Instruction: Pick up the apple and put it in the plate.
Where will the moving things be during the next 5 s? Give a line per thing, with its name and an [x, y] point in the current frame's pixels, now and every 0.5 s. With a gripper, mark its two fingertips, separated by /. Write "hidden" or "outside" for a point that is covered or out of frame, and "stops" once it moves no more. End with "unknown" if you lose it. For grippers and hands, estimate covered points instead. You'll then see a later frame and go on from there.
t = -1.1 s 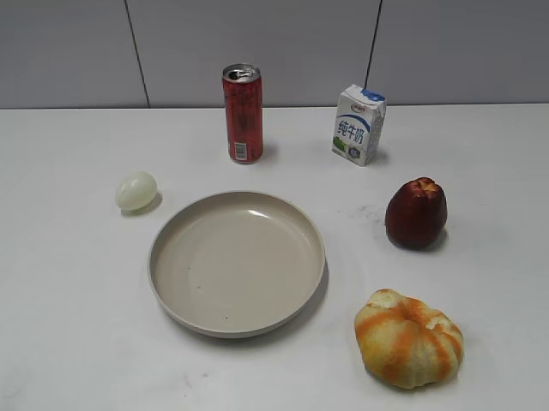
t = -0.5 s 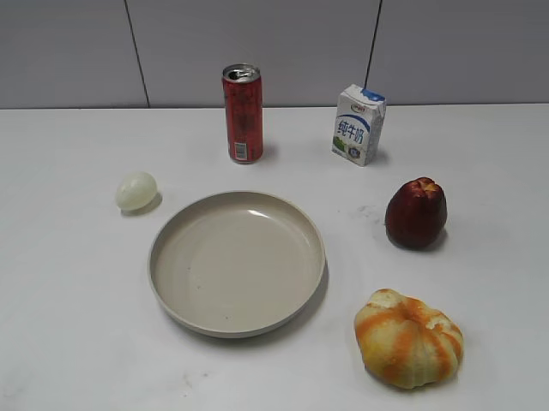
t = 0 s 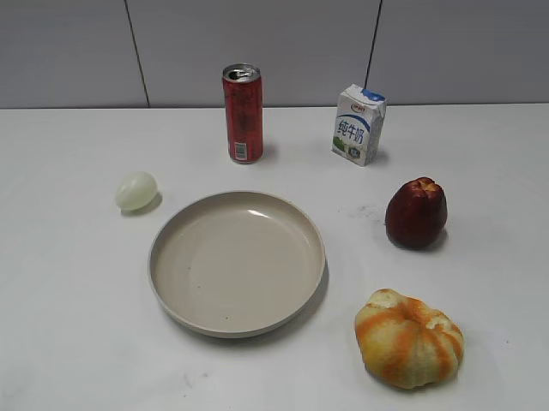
dark red apple: [416, 214] [416, 214] [416, 214] [416, 214] [407, 195] [344, 191] [231, 242] stops
robot's right gripper: outside [505, 118]/outside [423, 141]/[471, 138] [401, 195]/[444, 192] [400, 197]/[442, 194] [280, 163]/[321, 151] [206, 236]/[246, 216] [217, 192]/[264, 173] [393, 71]/[441, 70] [547, 105]/outside outside

